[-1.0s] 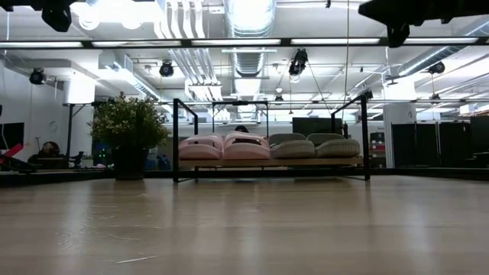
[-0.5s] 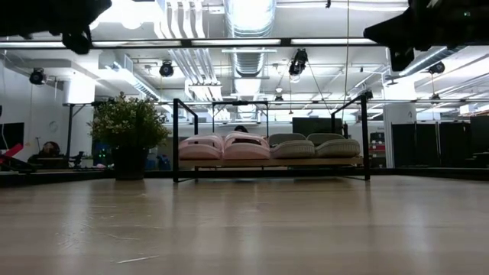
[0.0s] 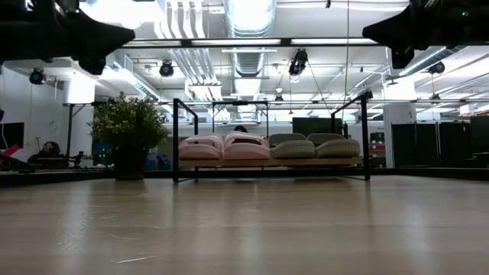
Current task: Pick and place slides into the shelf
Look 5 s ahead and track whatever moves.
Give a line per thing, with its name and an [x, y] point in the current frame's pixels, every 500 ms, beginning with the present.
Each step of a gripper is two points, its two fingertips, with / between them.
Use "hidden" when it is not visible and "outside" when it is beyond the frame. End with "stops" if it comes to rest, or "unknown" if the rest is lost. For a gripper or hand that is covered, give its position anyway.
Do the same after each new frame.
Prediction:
robot's left gripper: [134, 36]/[134, 36] [127, 70]/[127, 70] [121, 68]/[121, 68] stops
robot's right gripper: [362, 34]/[362, 34] [365, 42]/[365, 42] [363, 48]/[363, 48] [371, 45]/[371, 45] [384, 57]/[384, 57] [380, 75]/[380, 75] stops

